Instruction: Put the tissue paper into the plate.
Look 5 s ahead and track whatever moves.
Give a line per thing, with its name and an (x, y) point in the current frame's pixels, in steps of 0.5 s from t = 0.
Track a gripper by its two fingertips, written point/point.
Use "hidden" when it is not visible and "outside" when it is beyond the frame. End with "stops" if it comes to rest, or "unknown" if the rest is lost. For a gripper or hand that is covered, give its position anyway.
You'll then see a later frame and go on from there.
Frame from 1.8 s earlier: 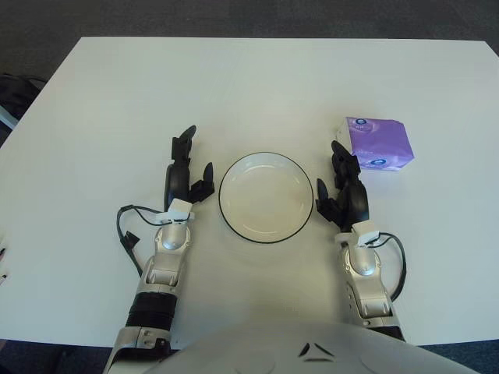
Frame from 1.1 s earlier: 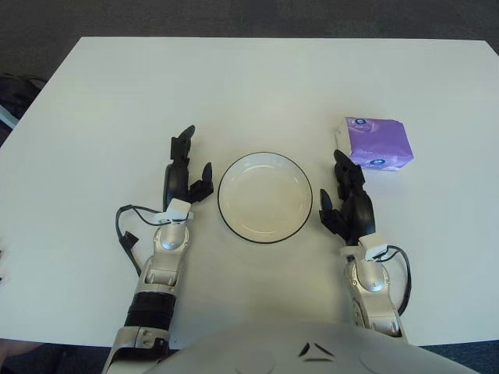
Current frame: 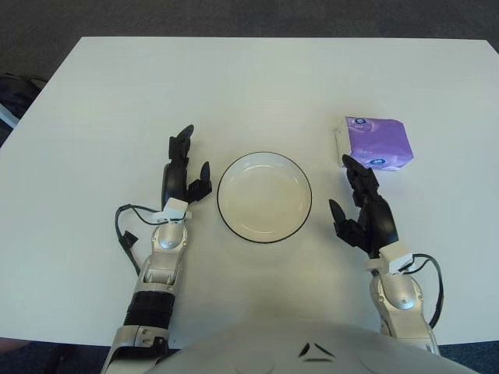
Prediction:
right gripper: (331, 200)/(344, 156) (349, 185)/(371, 132) (365, 149)/(394, 94) (381, 112)/(417, 56) (385, 93)/(419, 35) (373, 106)/(390, 41) (366, 127)/(368, 56) (368, 142)/(354, 73) (372, 152)/(346, 86) (374, 156)/(343, 94) (375, 154)/(346, 95)

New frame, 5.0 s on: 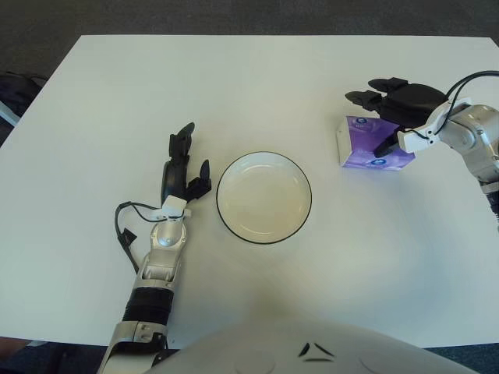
right gripper: (375, 154)/(346, 95) (373, 149)/(352, 93) (371, 148)/(354, 93) (370, 147)/(356, 93) (370, 147)/(357, 93) (373, 147)/(360, 92) (376, 149)/(360, 93) (375, 159)/(351, 103) (372, 163)/(344, 107) (368, 166)/(338, 110) (363, 165)/(334, 110)

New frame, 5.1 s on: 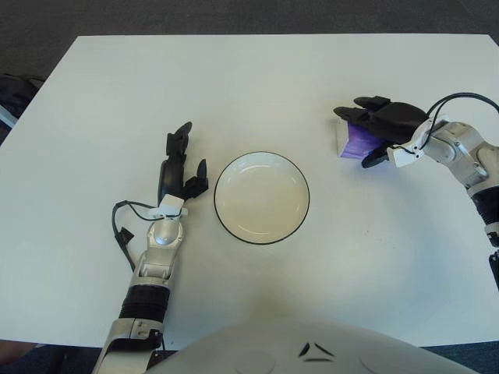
purple tissue pack: (373, 134) (377, 130) (380, 127) (381, 127) (381, 126) (381, 128) (380, 129) (379, 128) stops
left gripper: (203, 160)/(190, 122) (203, 160)/(190, 122) (203, 159)/(189, 122) (202, 159)/(188, 122) (201, 159)/(187, 122) (198, 160)/(185, 124) (196, 162)/(183, 125) stops
right gripper: (363, 165)/(334, 110) (364, 157)/(342, 102) (368, 152)/(351, 95) (368, 153)/(354, 96) (367, 155)/(358, 96) (363, 156)/(361, 98) (360, 156)/(361, 100) (358, 152)/(361, 99) (356, 149)/(358, 101) (353, 147)/(358, 103) (352, 146)/(360, 105)

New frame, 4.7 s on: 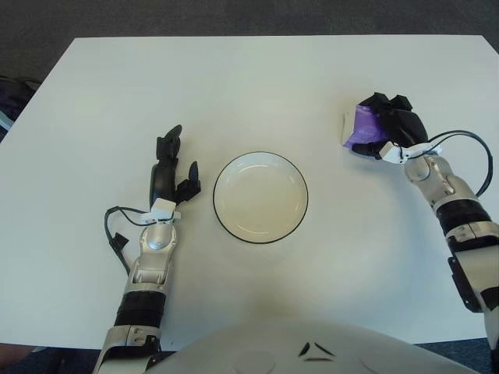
purple tissue pack: (377, 126) (375, 126) (372, 126) (366, 114) (364, 79) (353, 52) (321, 78) (298, 124) (292, 143) (292, 155) (291, 160)
right gripper: (352, 147)/(359, 104) (352, 146)/(360, 105) (350, 144)/(360, 104) (342, 133)/(357, 91) (339, 103)/(361, 51) (330, 82)/(352, 20) (302, 110)/(310, 48) (287, 153)/(277, 98) (287, 172)/(269, 120) (290, 183)/(267, 134) (291, 188)/(266, 140)

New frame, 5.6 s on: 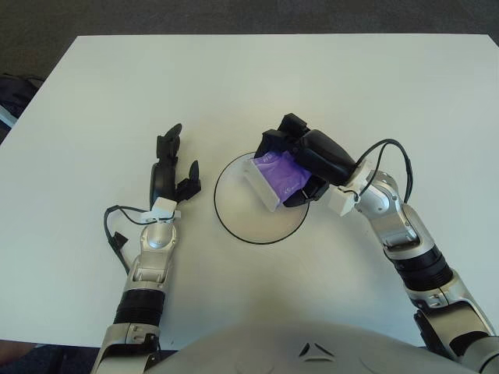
purple tissue pack: (280, 176) (275, 181) (269, 185) (266, 188) (263, 189) (261, 187) (261, 183) (261, 181) (263, 189) stops
left gripper: (196, 161)/(181, 124) (196, 161)/(181, 124) (195, 160)/(181, 123) (195, 157)/(180, 122) (194, 156)/(179, 120) (193, 155)/(179, 120) (192, 153)/(178, 119) (190, 151)/(176, 116) (189, 147)/(172, 110) (189, 143)/(168, 104) (187, 140)/(163, 99)
right gripper: (284, 203)/(255, 157) (281, 209)/(249, 163) (278, 213)/(243, 168) (275, 216)/(240, 170) (273, 217)/(237, 171) (271, 217)/(236, 170) (269, 214)/(237, 166) (266, 213)/(233, 159) (266, 211)/(228, 147) stops

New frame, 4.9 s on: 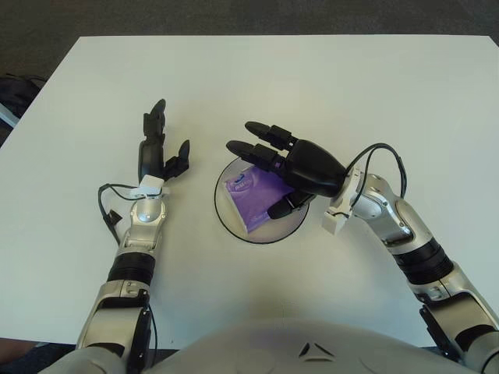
left gripper: (188, 141)/(164, 100) (186, 139)/(164, 99) (189, 143)/(172, 102) (188, 147)/(171, 110) (191, 152)/(174, 116) (192, 155)/(175, 118) (192, 156)/(175, 119) (192, 157)/(175, 120) stops
right gripper: (268, 214)/(228, 145) (271, 201)/(235, 130) (278, 159)/(260, 79) (298, 122)/(313, 43) (303, 128)/(328, 68) (303, 139)/(326, 89) (306, 144)/(327, 99) (310, 147)/(329, 106) (319, 146)/(337, 106) (331, 141)/(349, 102) (336, 136)/(346, 100)

